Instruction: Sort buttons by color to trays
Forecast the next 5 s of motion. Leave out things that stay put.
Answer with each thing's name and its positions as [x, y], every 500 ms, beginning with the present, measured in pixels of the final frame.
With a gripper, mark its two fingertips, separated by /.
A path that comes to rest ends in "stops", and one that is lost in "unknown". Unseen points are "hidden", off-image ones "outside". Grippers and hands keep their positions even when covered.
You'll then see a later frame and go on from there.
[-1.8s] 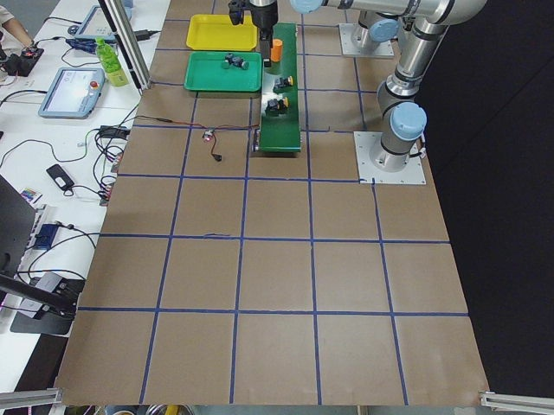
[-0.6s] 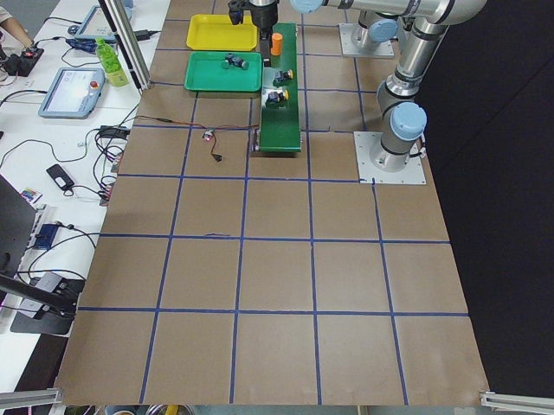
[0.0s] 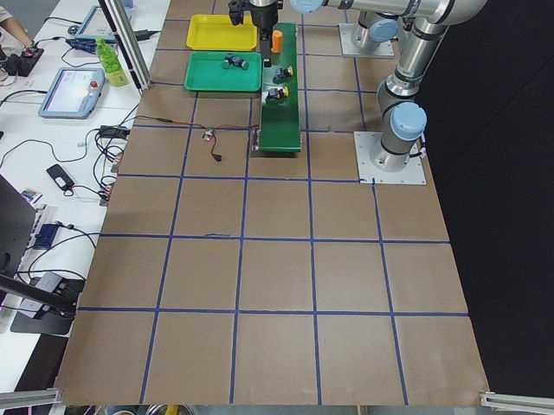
orange cylinder: [276, 41] [277, 39] [277, 37] [277, 35] hidden hidden hidden hidden hidden [277, 22] [277, 20]
yellow-capped push button: [283, 73] [283, 70] [283, 68] [283, 65] [283, 63] [283, 60] [282, 59] [270, 50] [247, 32] [229, 19] [229, 25]
yellow-capped push button: [278, 93] [278, 90] [278, 87] [278, 84] [278, 82] [278, 79] [278, 76] [278, 73] [278, 71] [278, 69] [278, 66]
robot's right gripper: [279, 11]/[280, 0] [281, 17]/[280, 7] [281, 30]/[278, 19] [279, 44]/[276, 33] [278, 57]/[276, 45] [281, 64]/[281, 52] [285, 66]/[285, 59] [280, 60]/[280, 56] [253, 35]/[254, 31] [228, 26]/[230, 22] [229, 27]/[230, 23]

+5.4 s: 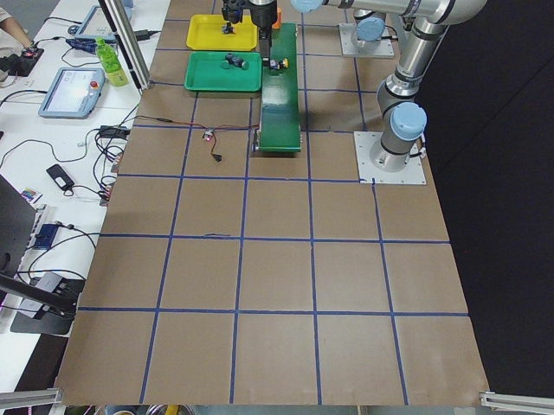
orange cylinder: [277, 18] [277, 18] [278, 19] [280, 19] [285, 20] [290, 21] stops
yellow-capped push button: [278, 64] [278, 62] [278, 59] [278, 57] [278, 55] [278, 53] [268, 42] [257, 30] [245, 27] [232, 30] [231, 33]
robot's right gripper: [230, 28]/[232, 22] [230, 20]/[233, 10] [250, 21]/[249, 10] [267, 41]/[264, 30] [273, 53]/[271, 42] [277, 58]/[275, 48] [278, 58]/[277, 53] [263, 44]/[263, 39] [235, 28]/[236, 24] [231, 38]/[233, 34] [230, 39]/[234, 31]

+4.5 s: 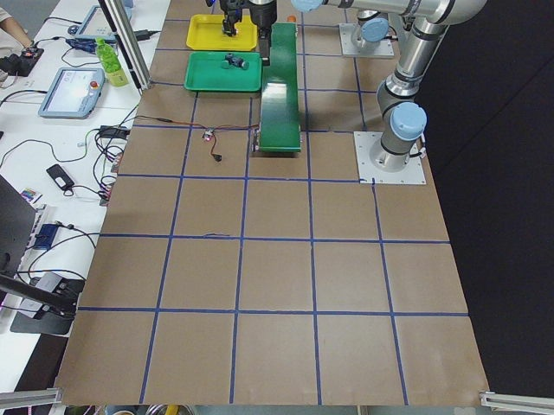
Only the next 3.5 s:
robot's right gripper: [231, 39]/[233, 35] [230, 38]/[234, 30] [242, 14]/[247, 4] outside outside stops

